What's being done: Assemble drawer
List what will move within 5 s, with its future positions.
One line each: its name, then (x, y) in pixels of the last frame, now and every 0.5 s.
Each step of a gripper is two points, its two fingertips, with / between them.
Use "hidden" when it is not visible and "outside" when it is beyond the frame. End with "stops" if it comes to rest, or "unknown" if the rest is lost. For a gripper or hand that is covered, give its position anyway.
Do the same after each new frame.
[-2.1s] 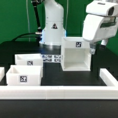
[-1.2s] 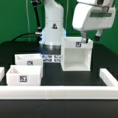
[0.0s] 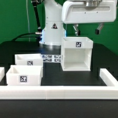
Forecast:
white drawer housing: (77, 53) (77, 53) (77, 53) (76, 53) (76, 54) (77, 55) (78, 60) (79, 64) (79, 67) (79, 66) (78, 64)
gripper: (80, 35)/(96, 34) (79, 37)/(95, 36) (80, 42)/(94, 41) (83, 42)/(92, 42) (87, 42)/(88, 42) (87, 42)/(88, 42) (90, 46)/(91, 46) (93, 50)/(94, 50) (93, 52)/(94, 52) (94, 53)/(95, 53) (95, 52)/(96, 52)

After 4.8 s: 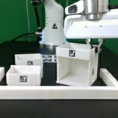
white drawer housing: (77, 64) (80, 64) (82, 63) (86, 64) (91, 66) (95, 69) stops
gripper: (95, 52)/(96, 52) (96, 52)/(97, 52) (94, 54)/(95, 54) (96, 54)/(97, 54) (103, 58)/(104, 58) (106, 60)/(107, 61) (104, 60)/(108, 62) (91, 50)/(106, 52) (78, 40)/(96, 40) (68, 42)/(88, 42) (42, 46)/(62, 47)

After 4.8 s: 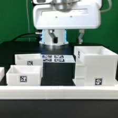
white drawer with knob: (24, 76) (24, 76) (24, 76) (24, 76) (24, 76) (24, 76) (24, 76) (23, 76) (21, 76) (23, 75) (24, 73)
gripper: (54, 43)/(74, 43) (38, 50)/(57, 50) (34, 54)/(54, 54) (29, 64)/(48, 63) (27, 67)/(47, 66) (27, 74)/(46, 73) (27, 77)/(46, 76) (31, 77)/(42, 77) (36, 77)/(37, 77) (36, 75)/(37, 75) (36, 72)/(37, 72)

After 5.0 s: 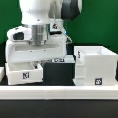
white drawer with knob: (24, 73) (30, 73) (36, 73) (41, 75) (47, 76) (55, 76) (60, 77) (63, 78) (60, 78) (57, 78) (57, 78)
gripper: (36, 72)/(37, 72) (40, 71)/(41, 70) (40, 71)/(41, 70) (44, 72)/(44, 71) (43, 72)/(44, 71) (50, 73)/(50, 73) (55, 74)/(55, 73) (57, 74)/(57, 74) (55, 75)/(55, 74) (51, 75)/(51, 75) (51, 76)/(51, 75)

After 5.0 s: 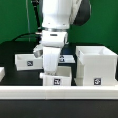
white drawer with knob: (57, 78) (61, 79) (63, 79) (63, 79) (65, 79) (66, 79) (66, 79) (68, 79) stops
gripper: (51, 76)/(51, 75) (56, 76)/(56, 76) (57, 76)/(57, 76) (56, 76)/(56, 75) (58, 76)/(58, 75) (58, 75)/(58, 75) (60, 76)/(60, 75) (61, 76)/(61, 76) (61, 76)/(61, 76) (59, 76)/(59, 76) (59, 76)/(59, 76)

